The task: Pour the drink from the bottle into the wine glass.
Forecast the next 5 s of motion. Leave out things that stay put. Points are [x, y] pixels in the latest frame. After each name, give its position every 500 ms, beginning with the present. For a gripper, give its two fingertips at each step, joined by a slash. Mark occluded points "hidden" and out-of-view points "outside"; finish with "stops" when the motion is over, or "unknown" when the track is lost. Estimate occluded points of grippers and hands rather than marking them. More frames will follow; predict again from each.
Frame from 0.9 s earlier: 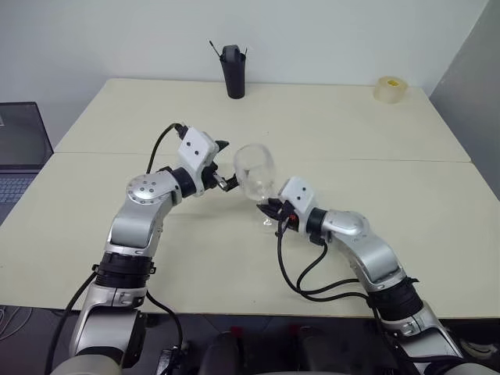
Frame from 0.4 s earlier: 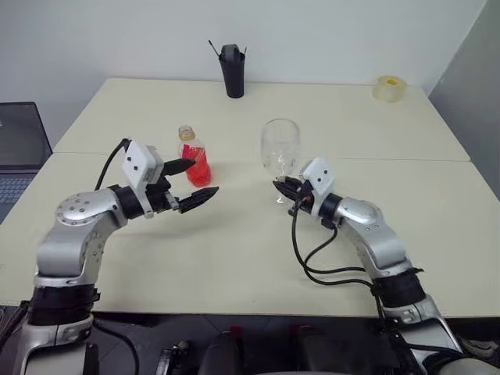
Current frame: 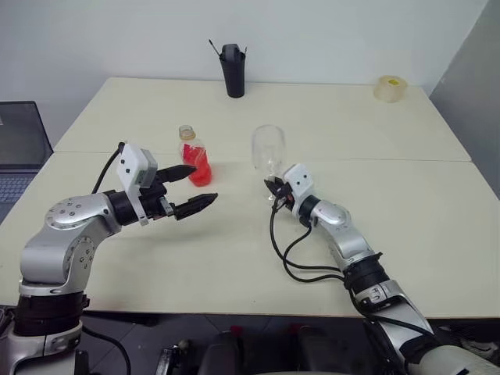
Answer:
clear wine glass: [270, 163] [269, 167] [276, 166] stops
plastic bottle of red drink: [195, 158] [192, 158] [192, 158] [195, 157] [199, 155] [199, 148] [199, 141] [218, 120] [237, 106] [247, 110] [250, 111]
left gripper: [197, 168]/[219, 194] [195, 162]/[219, 187] [191, 159]/[215, 183] [175, 164]/[203, 179] [169, 164]/[199, 173] [177, 153]/[203, 161] [184, 143]/[207, 149] [204, 121]/[224, 129] [223, 101]/[239, 115] [235, 99]/[241, 117] [242, 100]/[241, 119]
right gripper: [263, 180]/[270, 177] [262, 184]/[270, 181] [254, 193]/[284, 173] [280, 169]/[306, 141] [291, 146]/[314, 115] [295, 155]/[318, 124] [300, 163]/[323, 132] [306, 166]/[333, 138] [303, 181]/[333, 153] [300, 193]/[328, 165] [298, 196]/[327, 166]

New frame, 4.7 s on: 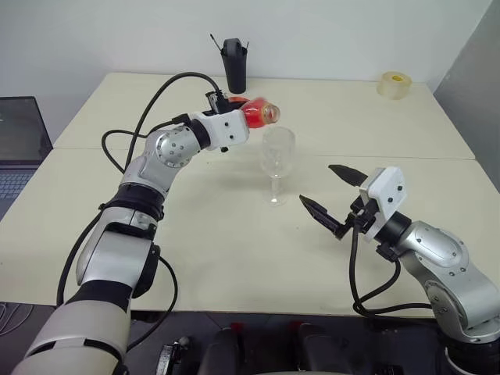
plastic bottle of red drink: [251, 112] [250, 111] [249, 109] [250, 107] [249, 105] [248, 100] [245, 98] [240, 100] [216, 111] [190, 133] [174, 149]
left gripper: [239, 102]/[241, 120] [243, 99]/[241, 119] [248, 97]/[241, 117] [249, 95]/[241, 115] [247, 92]/[240, 112] [245, 85]/[238, 106] [241, 83]/[234, 104] [235, 87]/[232, 106] [206, 109]/[222, 117] [176, 135]/[199, 139] [160, 148]/[185, 152]
right gripper: [299, 195]/[328, 166] [298, 196]/[327, 166] [296, 196]/[325, 166] [297, 196]/[325, 165] [297, 195]/[326, 164] [296, 196]/[324, 164] [295, 197]/[323, 165] [294, 188]/[322, 157] [285, 156]/[317, 123] [269, 149]/[299, 116] [259, 160]/[285, 126]

